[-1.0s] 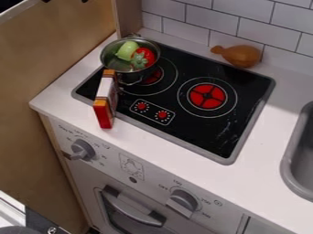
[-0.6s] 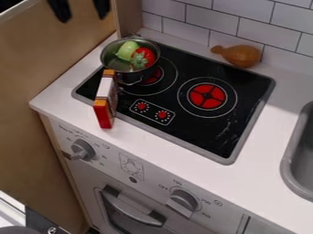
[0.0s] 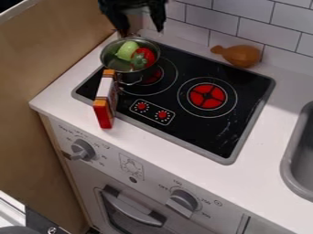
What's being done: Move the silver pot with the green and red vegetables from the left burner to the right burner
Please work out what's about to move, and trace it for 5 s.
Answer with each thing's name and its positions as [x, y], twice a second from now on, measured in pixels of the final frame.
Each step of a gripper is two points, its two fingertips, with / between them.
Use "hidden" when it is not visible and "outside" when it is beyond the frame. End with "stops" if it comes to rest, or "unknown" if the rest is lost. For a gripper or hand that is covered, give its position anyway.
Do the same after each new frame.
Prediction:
silver pot with vegetables: [131, 60] [131, 60] [131, 60] [126, 62] [121, 65] [117, 64] [116, 61] [122, 49] [130, 32] [149, 44] [194, 68]
black robot gripper: [124, 35]/[160, 31] [127, 48]/[162, 48] [127, 69]/[160, 69] [130, 71]/[156, 71] [134, 72]/[151, 74] [135, 68]/[147, 70] [135, 60]/[145, 62] [140, 44]/[149, 45] [147, 22]/[156, 23] [173, 35]/[183, 36] [219, 58]/[230, 59]

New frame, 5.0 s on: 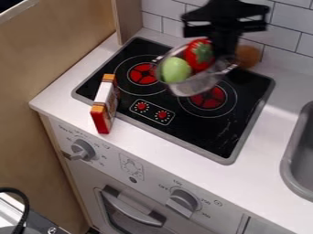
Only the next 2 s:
silver pot with vegetables: [194, 68] [210, 74] [202, 80] [201, 87] [203, 90]
black robot gripper: [219, 58]/[230, 59] [234, 65]/[244, 66] [225, 71]/[236, 72] [201, 65]/[229, 66] [178, 51]/[217, 50]

